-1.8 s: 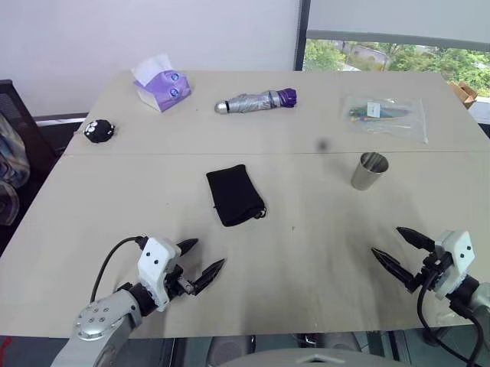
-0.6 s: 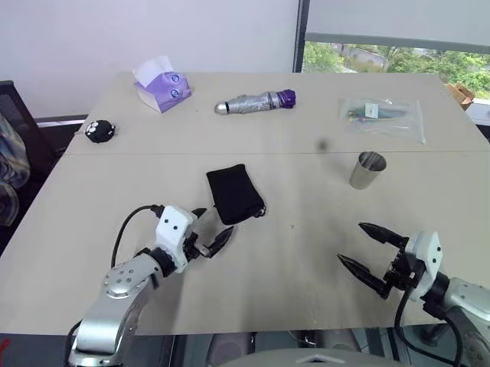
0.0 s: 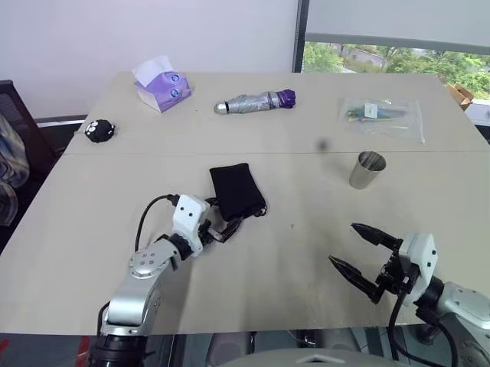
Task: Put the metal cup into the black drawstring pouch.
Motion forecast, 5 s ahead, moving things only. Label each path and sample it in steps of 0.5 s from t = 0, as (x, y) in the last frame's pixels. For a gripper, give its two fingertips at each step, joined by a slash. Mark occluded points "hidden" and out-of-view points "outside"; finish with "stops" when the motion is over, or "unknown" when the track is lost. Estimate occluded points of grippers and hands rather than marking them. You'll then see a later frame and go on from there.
black drawstring pouch: (238, 191) (252, 195) (267, 152) (273, 150) (285, 154) (289, 155) (281, 155) (274, 150) (273, 150) (272, 150) (271, 147)
metal cup: (368, 171) (368, 171) (368, 171) (373, 171) (331, 179) (303, 172) (296, 160) (288, 150) stops
left gripper: (219, 199)/(243, 217) (226, 208)/(229, 211) (244, 163)/(247, 166) (257, 156)/(261, 161) (273, 157)/(277, 162) (281, 157)/(285, 161) (282, 157)/(285, 161) (281, 158)/(284, 161) (281, 159)/(284, 163) (285, 150)/(288, 154) (286, 145)/(289, 148)
right gripper: (351, 224)/(328, 256) (354, 216)/(330, 246) (377, 154)/(351, 184) (384, 155)/(364, 177) (341, 170)/(324, 191) (308, 164)/(292, 182) (299, 154)/(285, 168) (295, 145)/(279, 158) (296, 148)/(279, 160) stops

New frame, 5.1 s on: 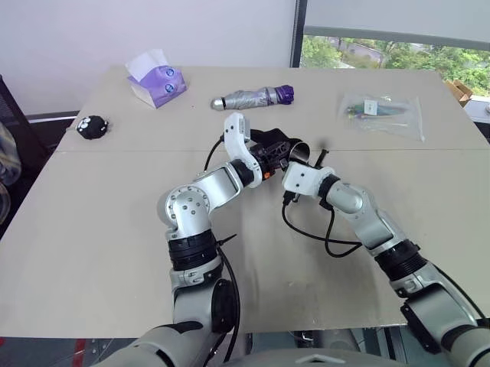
black drawstring pouch: (271, 146) (264, 148) (266, 154) (266, 157) (267, 158) (266, 159) (263, 158) (271, 146) (279, 134) (277, 139) (275, 145)
metal cup: (290, 151) (289, 158) (293, 160) (296, 167) (297, 171) (295, 167) (286, 162) (291, 150) (296, 138) (293, 141) (288, 146)
left gripper: (286, 144)/(289, 148) (281, 145)/(284, 149) (279, 151)/(282, 154) (282, 156)/(285, 160) (279, 158)/(283, 161) (279, 159)/(282, 162) (279, 158)/(282, 161) (286, 157)/(289, 160) (293, 155)/(296, 159) (289, 150)/(294, 154) (282, 145)/(288, 148)
right gripper: (296, 151)/(279, 161) (290, 155)/(270, 175) (296, 158)/(271, 183) (293, 161)/(276, 173) (298, 163)/(285, 177) (297, 161)/(284, 175) (287, 157)/(274, 169) (296, 149)/(286, 160) (305, 141)/(298, 151) (308, 150)/(299, 161) (310, 163)/(298, 174)

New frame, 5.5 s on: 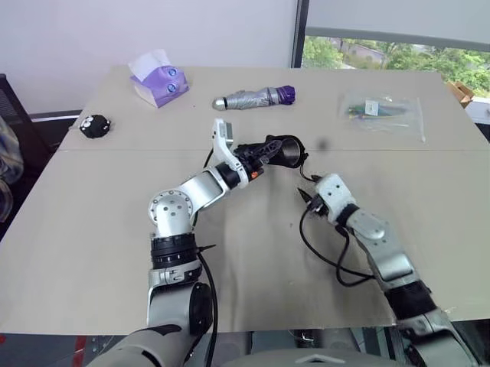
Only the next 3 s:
black drawstring pouch: (273, 152) (273, 153) (277, 153) (300, 151) (305, 148) (304, 145) (304, 142)
left gripper: (274, 139)/(282, 143) (273, 139)/(281, 142) (273, 138)/(282, 142) (277, 128)/(293, 133) (281, 128)/(298, 136) (286, 130)/(300, 142) (290, 133)/(303, 148)
right gripper: (312, 175)/(298, 187) (310, 168)/(303, 174) (323, 147)/(319, 149) (313, 79)/(308, 81) (320, 46)/(315, 49) (332, 23)/(327, 24) (343, 0)/(338, 0)

